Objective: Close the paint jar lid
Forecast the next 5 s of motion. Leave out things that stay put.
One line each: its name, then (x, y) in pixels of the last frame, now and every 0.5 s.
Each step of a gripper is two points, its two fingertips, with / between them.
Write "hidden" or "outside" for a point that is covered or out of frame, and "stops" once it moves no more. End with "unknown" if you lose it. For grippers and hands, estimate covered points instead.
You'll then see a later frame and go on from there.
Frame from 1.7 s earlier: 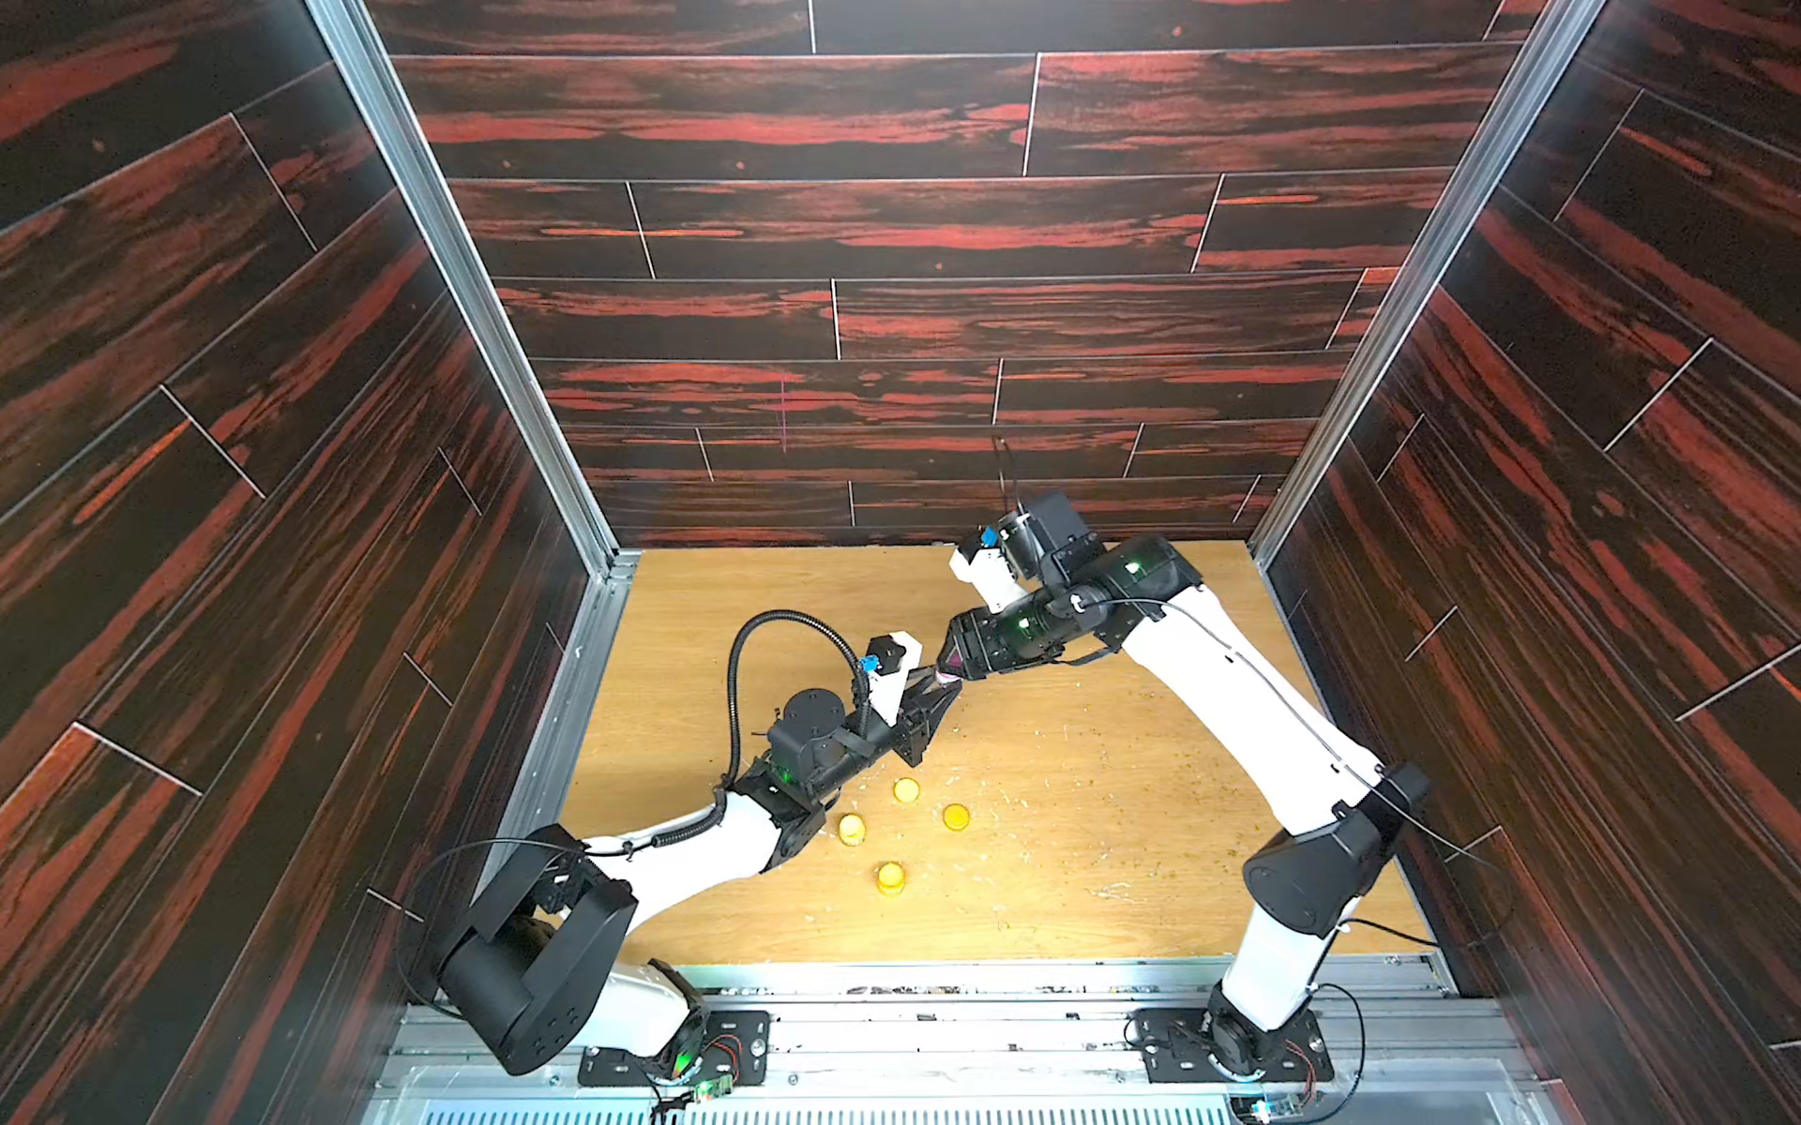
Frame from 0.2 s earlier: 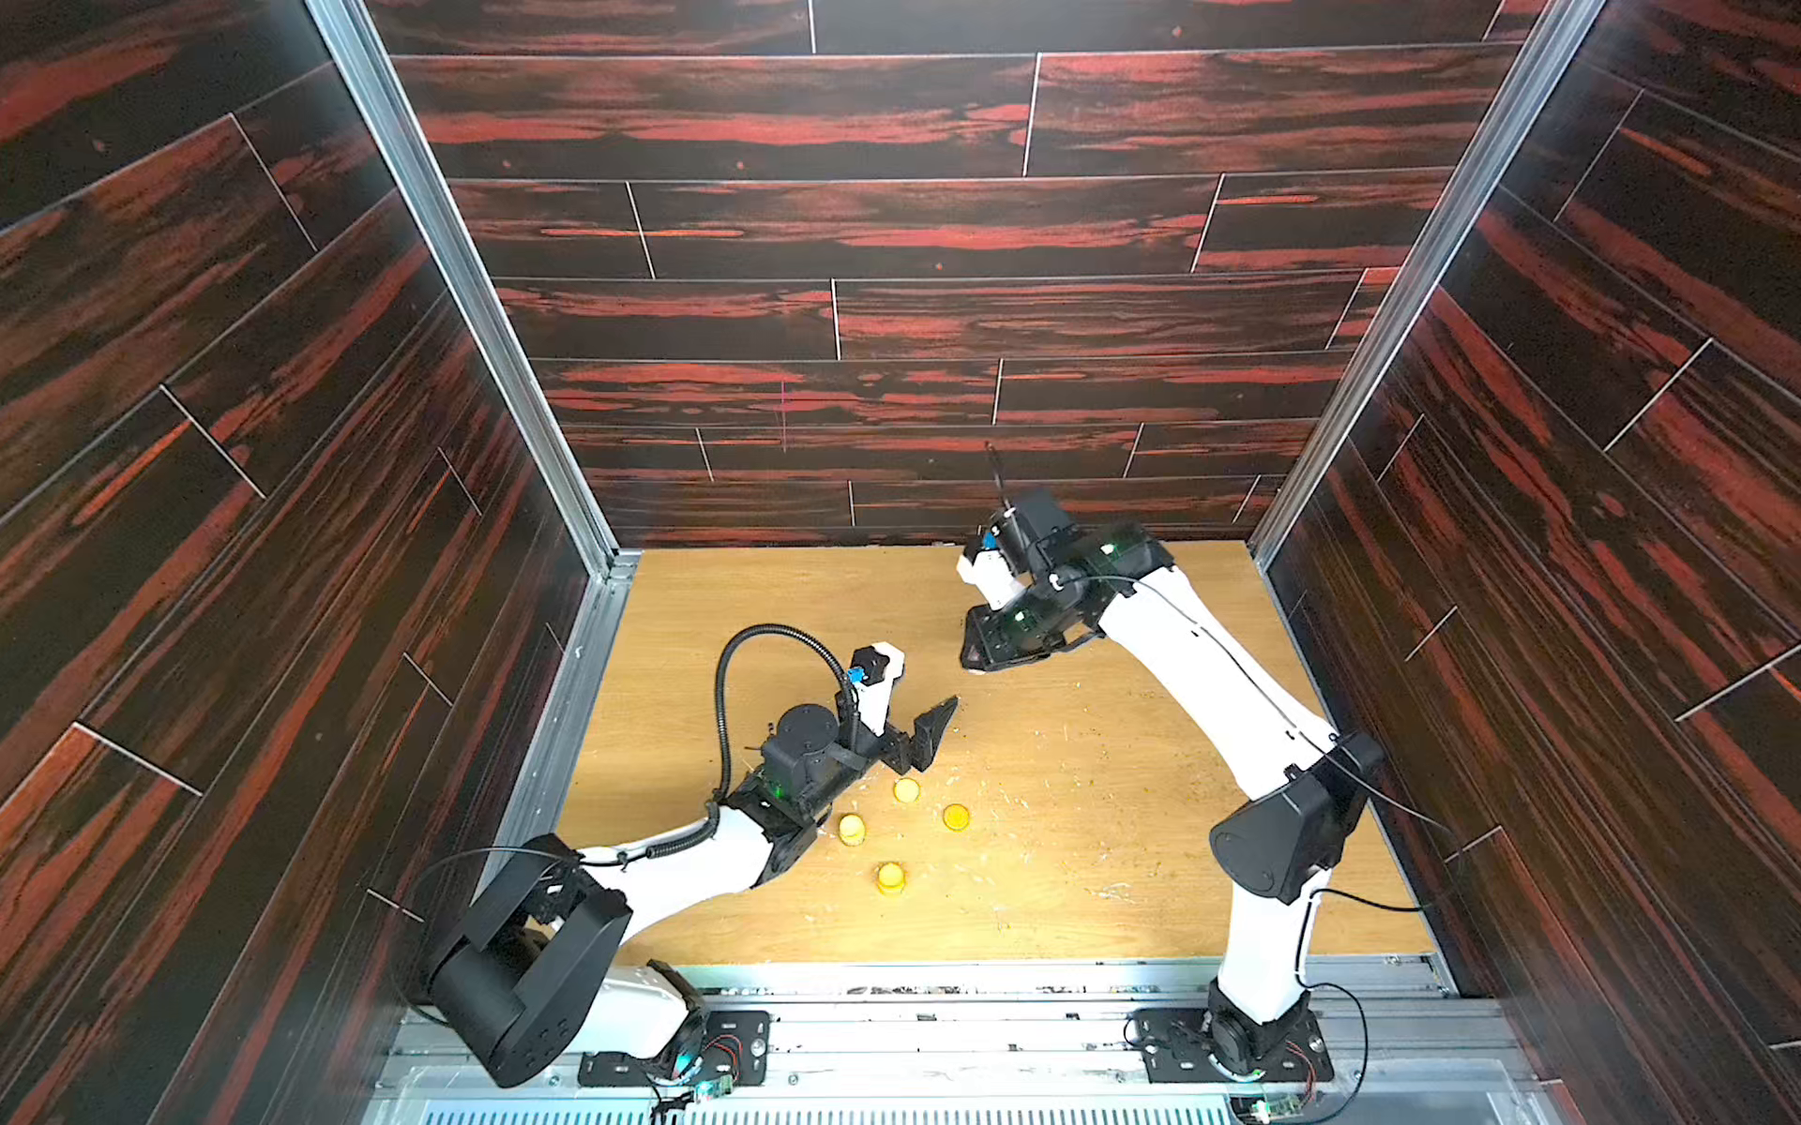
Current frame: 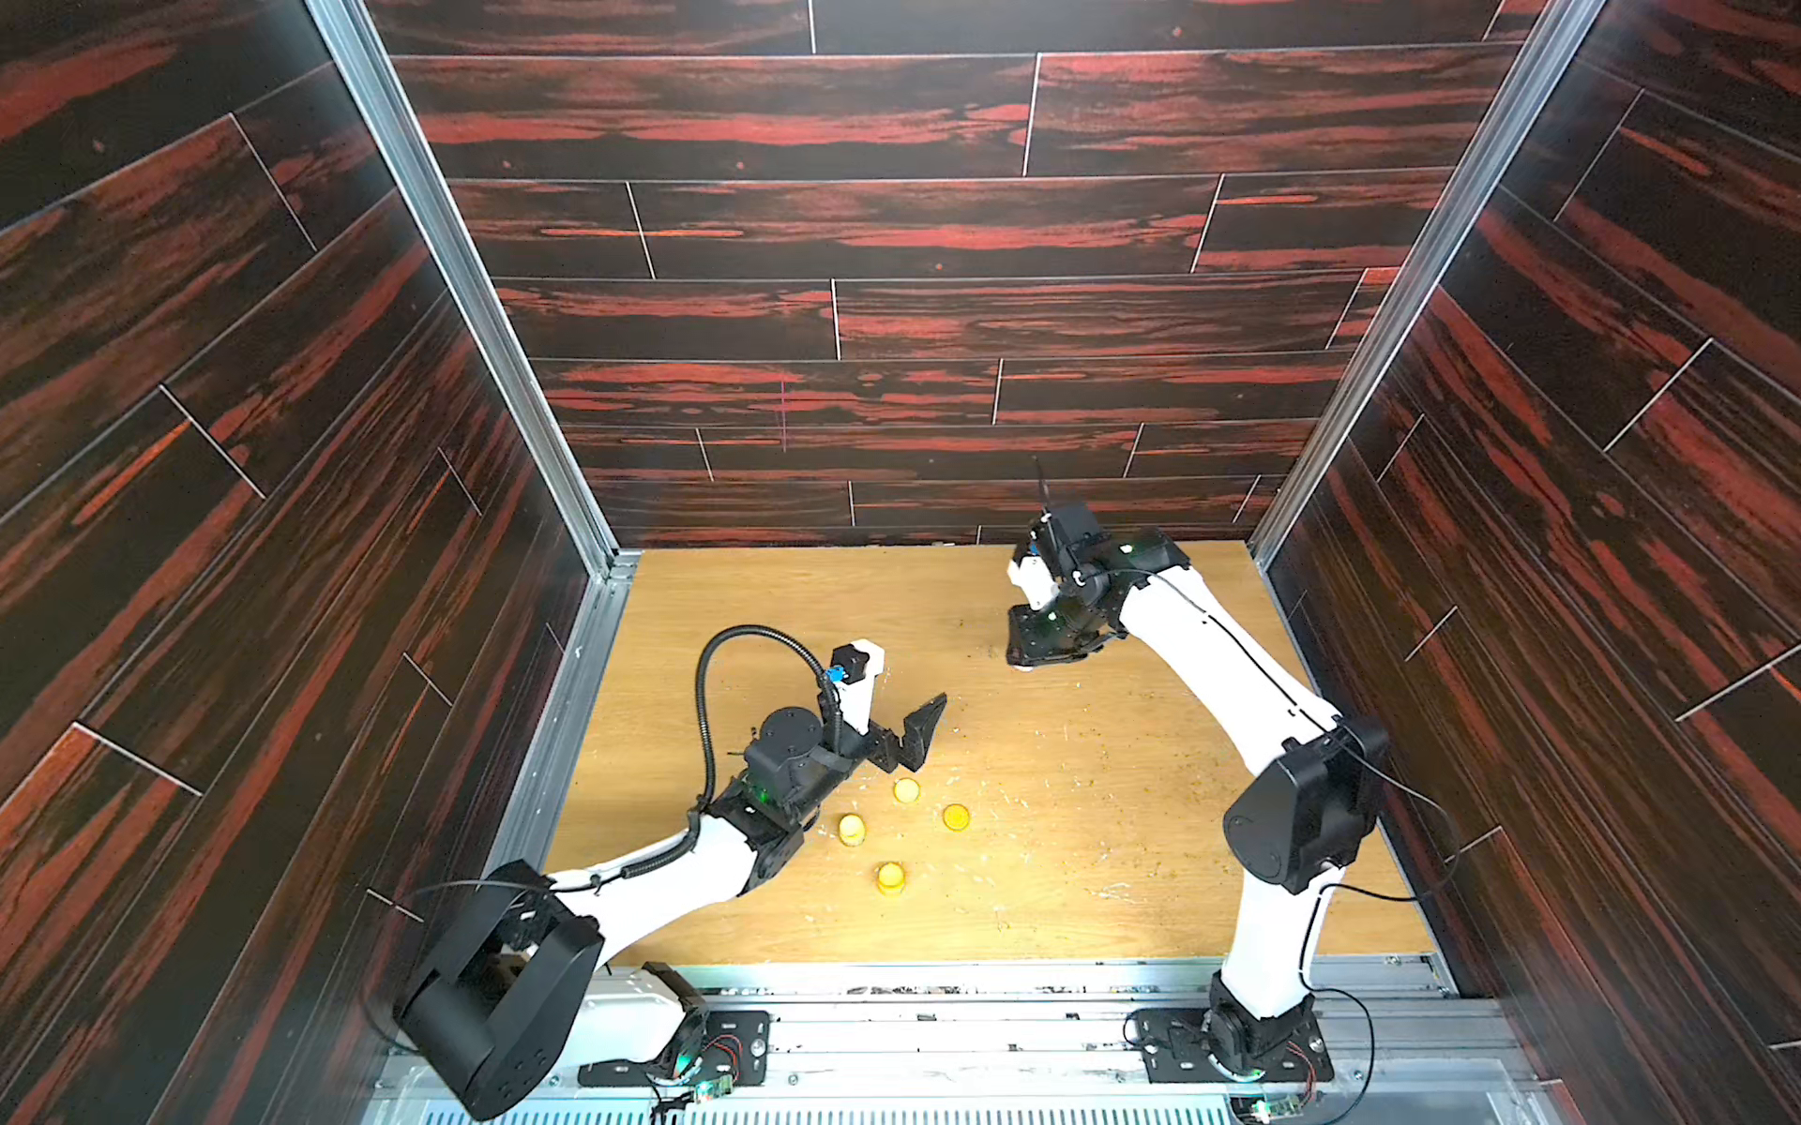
magenta paint jar: (1019, 664) (1054, 673) (1072, 686) (1072, 686) hidden (1072, 686) stops
robot's left gripper: (882, 664)/(943, 698) (857, 669)/(922, 699) (846, 669)/(912, 697) (840, 673)/(906, 700) (807, 685)/(875, 693) (788, 686)/(856, 688) stops
robot's right gripper: (1012, 658)/(1035, 656) (1074, 647)/(1095, 648) (1064, 676)/(1084, 677) (1059, 683)/(1090, 685) (963, 746)/(991, 734) (913, 872)/(932, 845) (895, 897)/(911, 866) (889, 893)/(903, 864) (884, 892)/(898, 865) (882, 884)/(892, 865) (894, 871)/(903, 855)

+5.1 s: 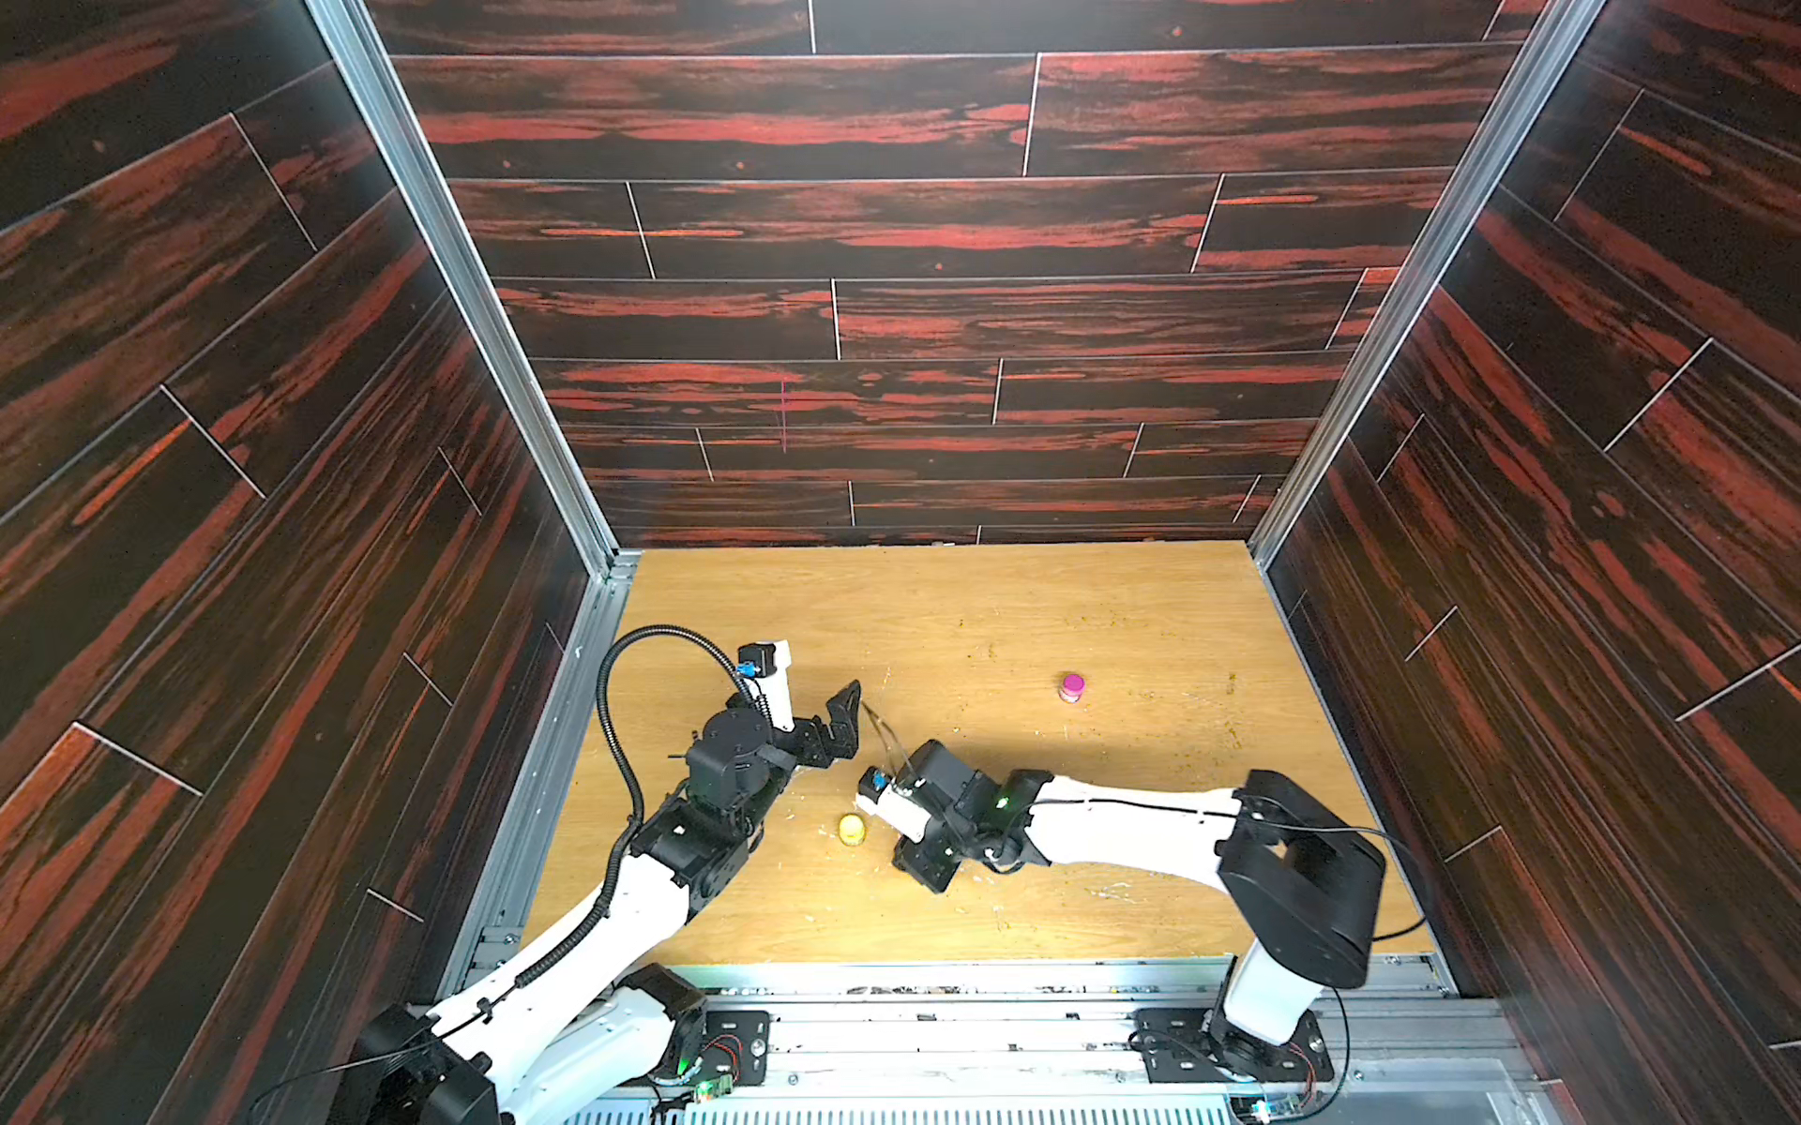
yellow paint jar: hidden hidden (971, 661) (960, 686) (958, 688) (957, 691) (957, 693) (957, 695) (943, 683) (912, 661) (891, 657)
robot's left gripper: (786, 681)/(856, 686) (831, 648)/(894, 667) (895, 646)/(940, 688) (932, 660)/(970, 706) (941, 663)/(972, 702) (941, 670)/(970, 706) (947, 679)/(968, 705) (951, 686)/(967, 708) (941, 680)/(957, 700) (907, 658)/(925, 676) (883, 657)/(903, 675)
robot's right gripper: (898, 863)/(908, 847) (951, 737)/(964, 727) (964, 654)/(977, 648) (953, 679)/(965, 674) (953, 689)/(965, 685) (952, 685)/(964, 681) (950, 686)/(962, 682) (949, 689)/(964, 685) (953, 683)/(984, 672) (987, 762)/(1020, 748) (947, 830)/(981, 812)

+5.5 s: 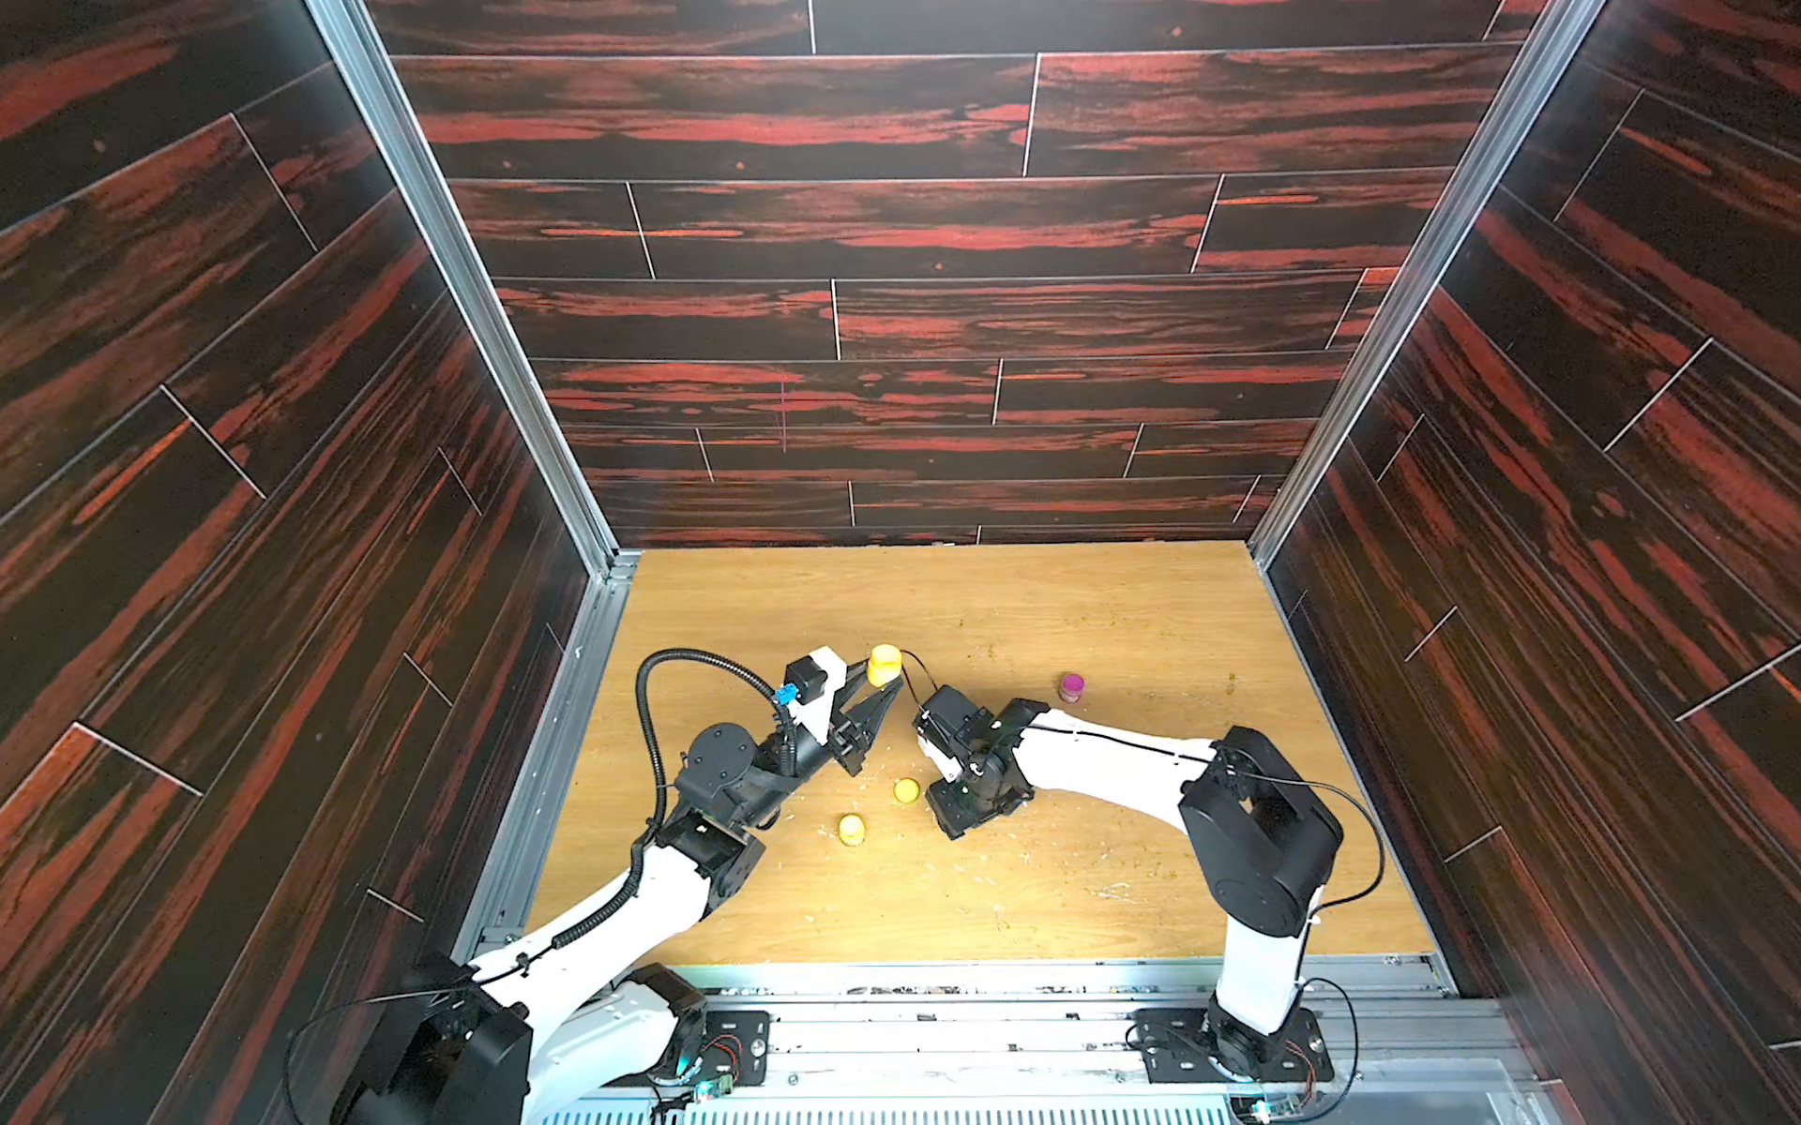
yellow paint jar: (884, 664) (884, 664) (881, 667) (881, 667) (909, 655) (937, 647) (949, 657) (960, 667) (960, 682) (957, 699) (952, 714)
yellow jar lid: hidden hidden hidden hidden (1024, 706) hidden hidden (974, 658) (970, 673) (966, 691) (961, 708)
robot's left gripper: (878, 661)/(898, 679) (877, 663)/(897, 681) (875, 664)/(896, 682) (875, 664)/(895, 682) (902, 653)/(920, 672) (935, 645)/(950, 666) (959, 663)/(972, 685) (960, 665)/(973, 687) (961, 669)/(975, 691) (963, 680)/(975, 703) (959, 712)/(969, 735)
robot's right gripper: (943, 825)/(975, 807) (946, 822)/(970, 809) (946, 827)/(968, 815) (953, 821)/(971, 811) (1013, 712)/(1032, 710) (1001, 639)/(1014, 635) (983, 641)/(994, 637) (976, 656)/(987, 652) (971, 669)/(982, 664) (965, 682)/(977, 674) (960, 715)/(971, 705)

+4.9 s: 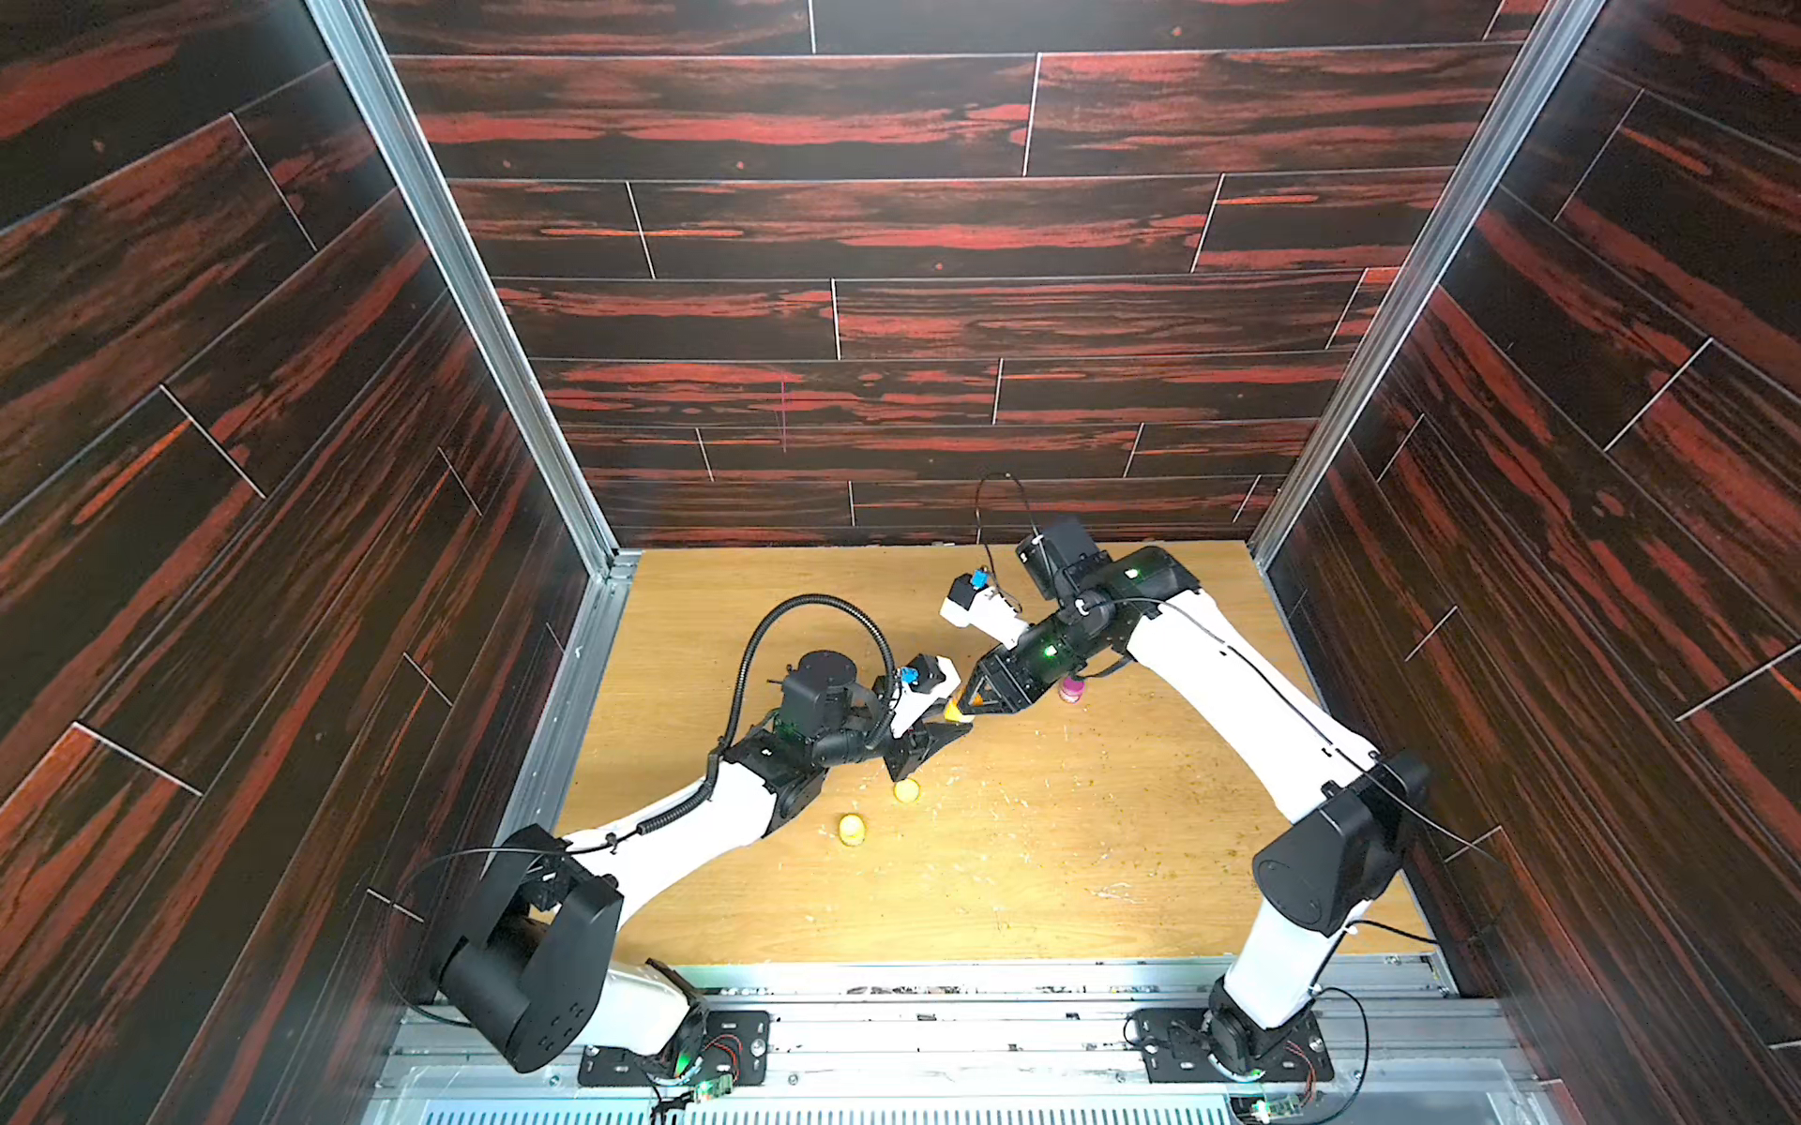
robot's left gripper: (960, 706)/(971, 729) (953, 735)/(962, 758) (948, 751)/(958, 773) (931, 720)/(946, 740) (920, 695)/(937, 714) (941, 698)/(959, 718) (946, 703)/(962, 724) (947, 708)/(963, 729) (947, 709)/(962, 730) (947, 711)/(962, 731) (944, 696)/(961, 714)
robot's right gripper: (961, 709)/(973, 699) (953, 738)/(964, 727) (949, 757)/(959, 746) (929, 726)/(942, 720) (912, 701)/(935, 700) (927, 714)/(957, 705) (945, 708)/(973, 687) (951, 709)/(975, 681) (950, 712)/(971, 685) (945, 714)/(960, 697) (938, 697)/(953, 688)

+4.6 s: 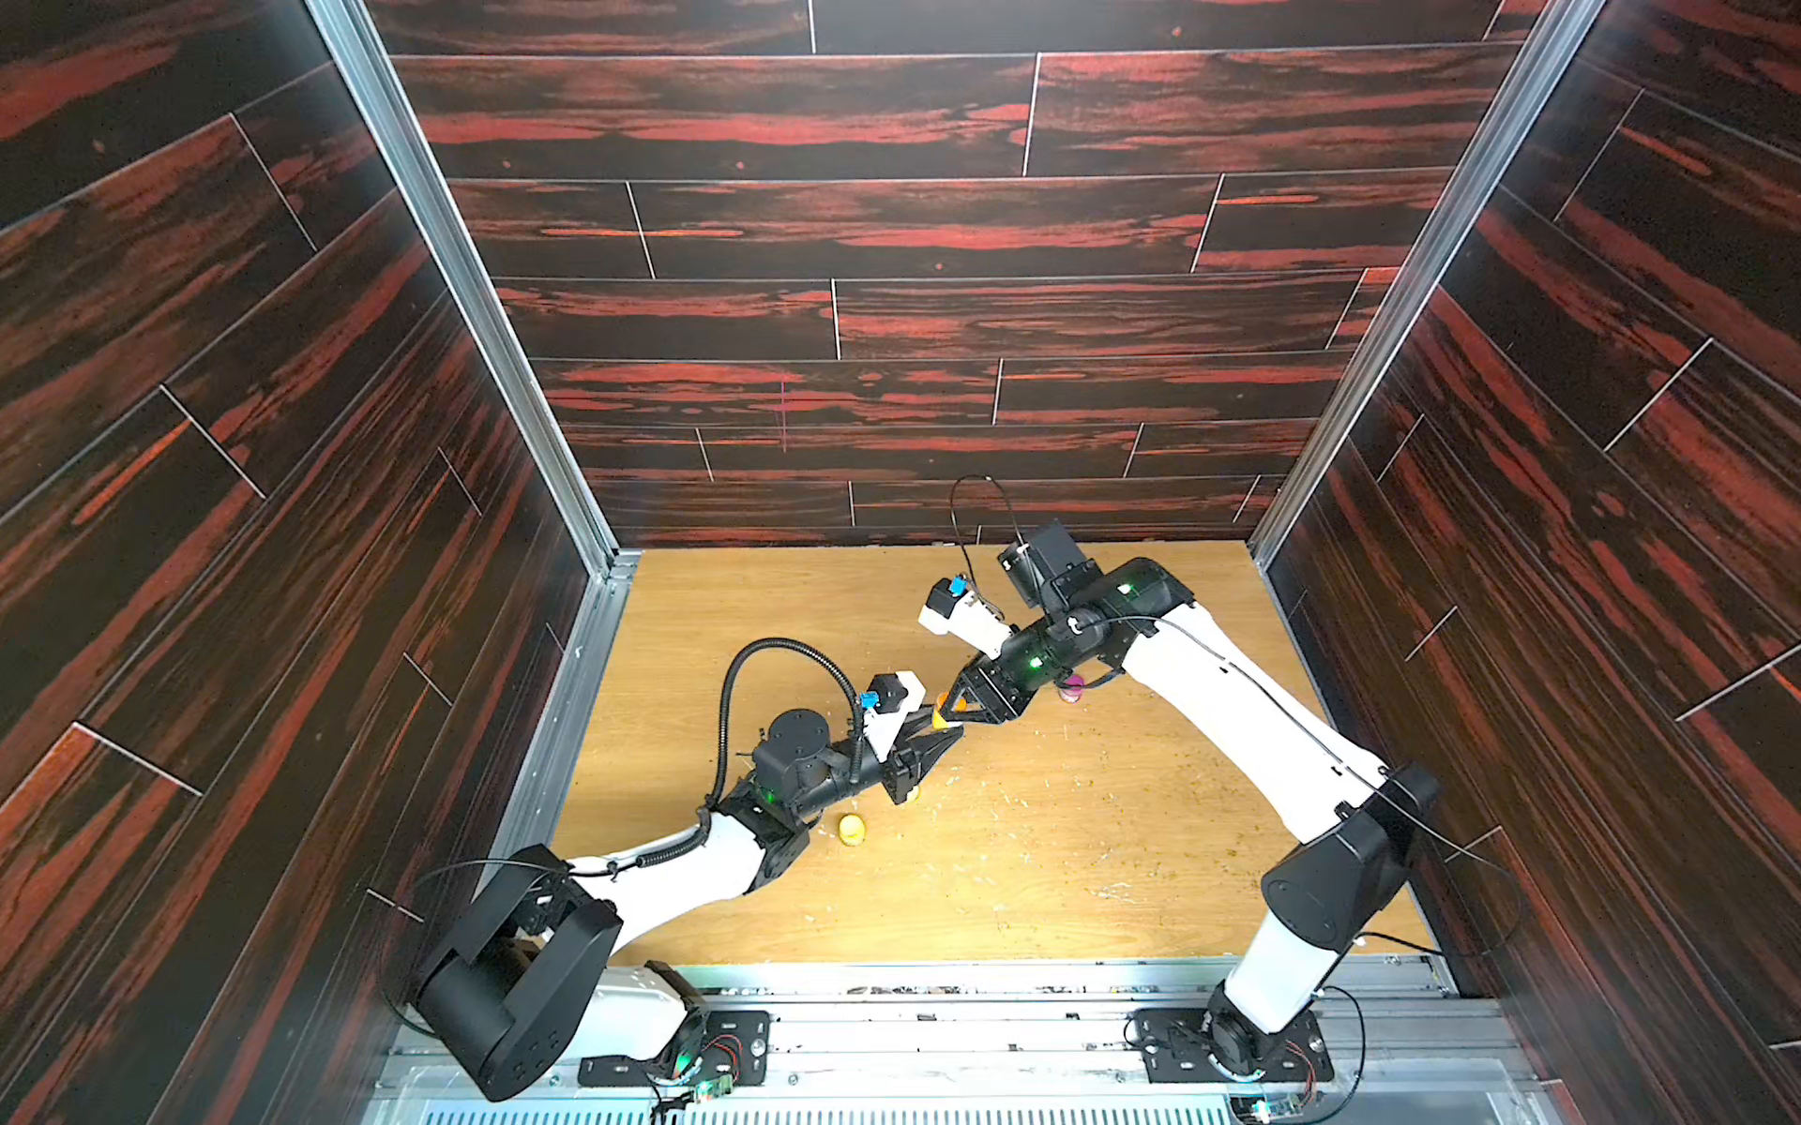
yellow jar lid: (946, 712) (946, 689) (940, 687) (937, 690) (937, 694) (937, 695) (939, 674) (940, 676) (940, 689) stops
robot's left gripper: (947, 711)/(962, 732) (942, 690)/(960, 706) (923, 673)/(941, 690) (939, 698)/(953, 717) (941, 699)/(955, 718) (942, 700)/(956, 718) (935, 673)/(953, 687) (932, 671)/(947, 689) (943, 692)/(955, 710) stops
robot's right gripper: (946, 713)/(958, 699) (934, 689)/(952, 683) (954, 678)/(988, 658) (943, 698)/(966, 669) (939, 703)/(956, 678) (937, 699)/(947, 685) (926, 668)/(944, 663) (965, 670)/(994, 643) (942, 690)/(960, 664) (936, 692)/(951, 670) (935, 691)/(947, 675)

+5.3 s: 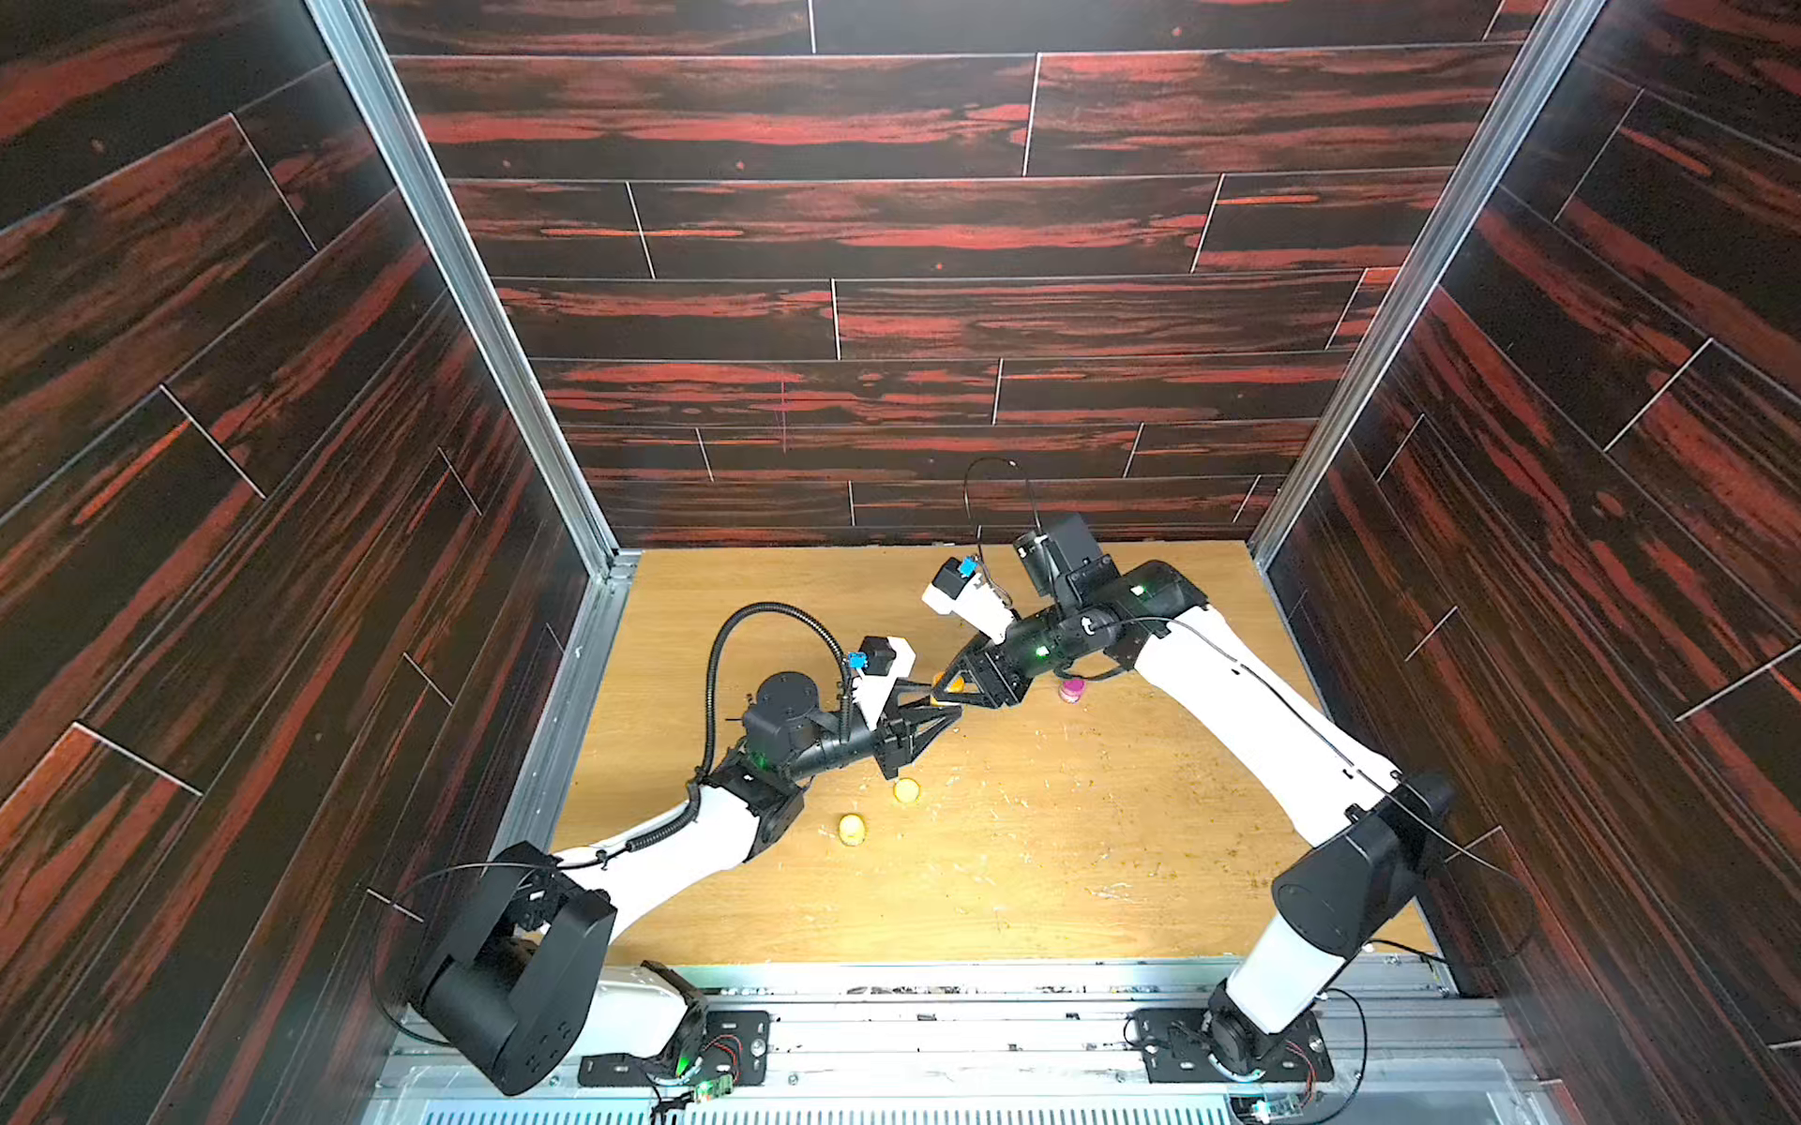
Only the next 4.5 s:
robot's right gripper: (936, 694)/(947, 679) (926, 676)/(943, 669) (959, 663)/(990, 645) (941, 693)/(962, 669) (940, 701)/(955, 683) (942, 695)/(955, 682) (931, 671)/(953, 668) (946, 649)/(985, 642) (928, 679)/(965, 672) (929, 686)/(947, 682)

